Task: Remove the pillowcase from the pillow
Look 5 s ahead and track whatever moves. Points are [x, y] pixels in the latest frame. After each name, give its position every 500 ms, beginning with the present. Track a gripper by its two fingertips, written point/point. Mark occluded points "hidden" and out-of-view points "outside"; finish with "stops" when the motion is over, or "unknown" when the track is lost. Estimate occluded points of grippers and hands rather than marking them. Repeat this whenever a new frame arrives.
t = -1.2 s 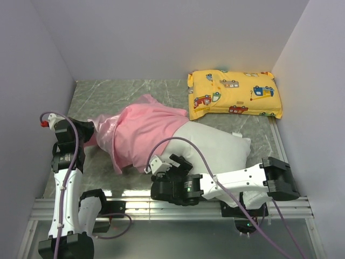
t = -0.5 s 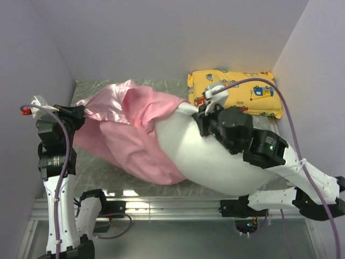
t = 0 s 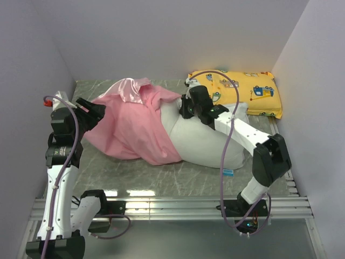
pink pillowcase: [134, 122] [128, 120] [127, 117] [126, 122] [126, 131] [126, 132] [130, 132] [139, 135] [146, 138] [147, 134] [151, 125]
white pillow: [182, 132] [177, 135] [176, 136] [179, 137] [183, 138] [188, 139] [193, 134] [202, 134] [210, 136] [214, 135] [219, 136]
robot's left gripper: [95, 114]/[104, 106] [128, 139]/[141, 134] [145, 137]/[145, 137] [140, 131]/[140, 131] [112, 129]/[112, 129] [121, 134]/[121, 134] [121, 134]/[121, 134] [125, 129]/[125, 129] [125, 120]/[134, 114] [137, 140]/[150, 136] [132, 134]/[132, 134]
robot's right gripper: [180, 113]/[181, 113] [172, 112]/[185, 110] [172, 124]/[188, 118] [181, 140]/[181, 140] [205, 134]/[206, 134] [169, 139]/[186, 130] [160, 137]/[160, 137] [188, 127]/[188, 127] [193, 125]/[193, 125] [188, 121]/[188, 121] [190, 120]/[190, 120]

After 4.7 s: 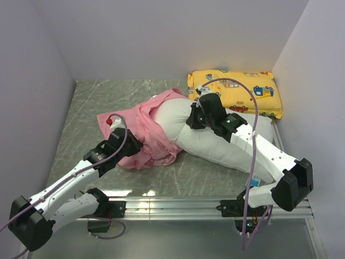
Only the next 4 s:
pink pillowcase: [147, 132] [154, 121] [144, 126] [137, 127] [136, 135] [139, 138] stops
white pillow: [215, 135] [222, 137] [228, 137] [210, 138] [200, 133] [199, 131] [191, 138] [187, 140] [187, 140]
robot's left gripper: [140, 144]/[141, 144] [122, 131]/[122, 131] [106, 143]/[106, 143] [107, 141]/[107, 141] [108, 142]/[108, 142] [103, 141]/[110, 131] [97, 126]/[108, 116] [110, 136]/[123, 131] [102, 135]/[117, 132]
robot's right gripper: [188, 122]/[188, 122] [199, 116]/[199, 116] [218, 118]/[218, 118] [214, 118]/[214, 118] [222, 113]/[222, 113] [205, 97]/[205, 97] [166, 126]/[166, 126] [177, 121]/[192, 117] [213, 136]/[228, 134]

